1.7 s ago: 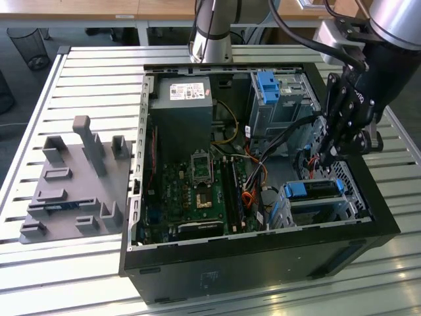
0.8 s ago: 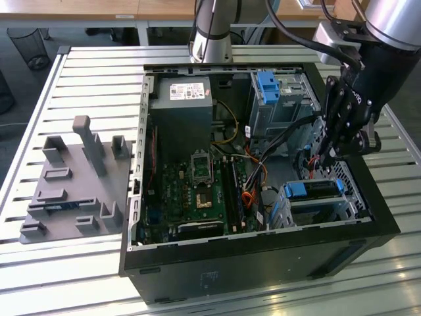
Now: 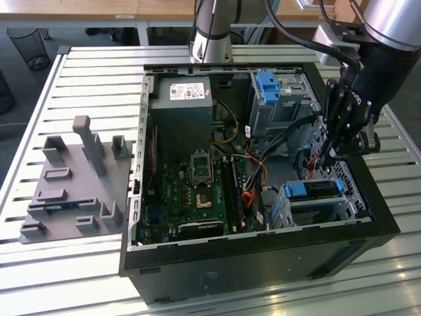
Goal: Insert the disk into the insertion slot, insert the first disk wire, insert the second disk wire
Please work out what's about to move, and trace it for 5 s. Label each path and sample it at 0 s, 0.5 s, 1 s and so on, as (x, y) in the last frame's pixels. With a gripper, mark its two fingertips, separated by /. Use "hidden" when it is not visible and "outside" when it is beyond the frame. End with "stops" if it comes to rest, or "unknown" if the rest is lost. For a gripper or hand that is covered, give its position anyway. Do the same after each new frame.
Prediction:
black robot gripper: (321, 162)/(325, 167) (321, 163)/(325, 168) (321, 165)/(325, 169) (321, 166)/(326, 171) (320, 168)/(325, 172) (320, 172)/(325, 176) (320, 176)/(325, 181) (320, 178)/(325, 182) stops

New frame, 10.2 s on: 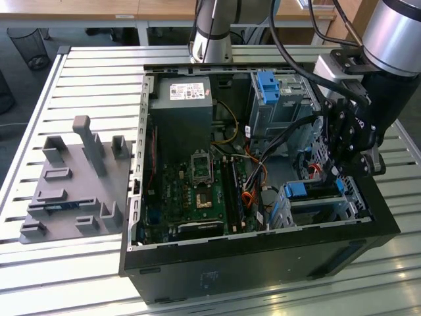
black robot gripper: (323, 178)/(328, 184) (323, 178)/(328, 184) (321, 178)/(326, 184) (318, 176)/(324, 185) (317, 176)/(323, 184) (316, 175)/(322, 183) (315, 172)/(321, 181) (315, 170)/(320, 179) (314, 168)/(319, 177) (313, 165)/(318, 174) (312, 160)/(317, 169)

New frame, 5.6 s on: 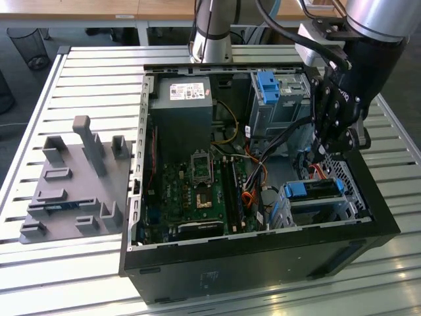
black robot gripper: (310, 154)/(315, 163) (308, 148)/(313, 157) (306, 145)/(311, 154) (305, 145)/(309, 154) (304, 146)/(309, 155) (303, 146)/(308, 155) (304, 143)/(309, 152) (303, 145)/(308, 153) (303, 147)/(307, 155) (302, 149)/(307, 158) (301, 152)/(306, 161)

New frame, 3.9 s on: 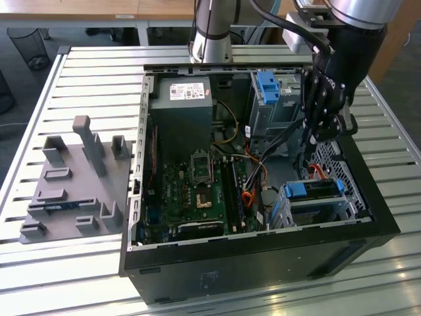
black robot gripper: (303, 146)/(307, 155) (302, 149)/(307, 157) (301, 152)/(306, 160) (301, 154)/(305, 162) (301, 156)/(305, 163) (300, 155)/(303, 161) (299, 152)/(302, 157) (299, 152)/(302, 157) (299, 156)/(303, 161) (301, 162)/(304, 167) (302, 166)/(305, 171)

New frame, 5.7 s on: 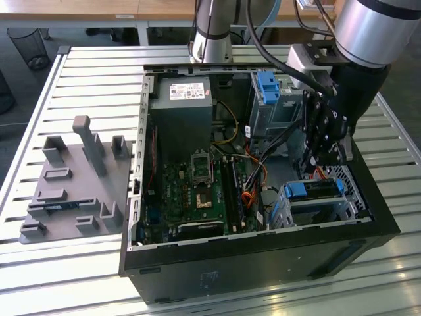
black robot gripper: (303, 168)/(306, 173) (301, 167)/(305, 173) (302, 169)/(305, 174) (303, 172)/(307, 178) (304, 174)/(308, 179) (305, 176)/(309, 181) (306, 177)/(309, 183) (307, 179)/(310, 184) stops

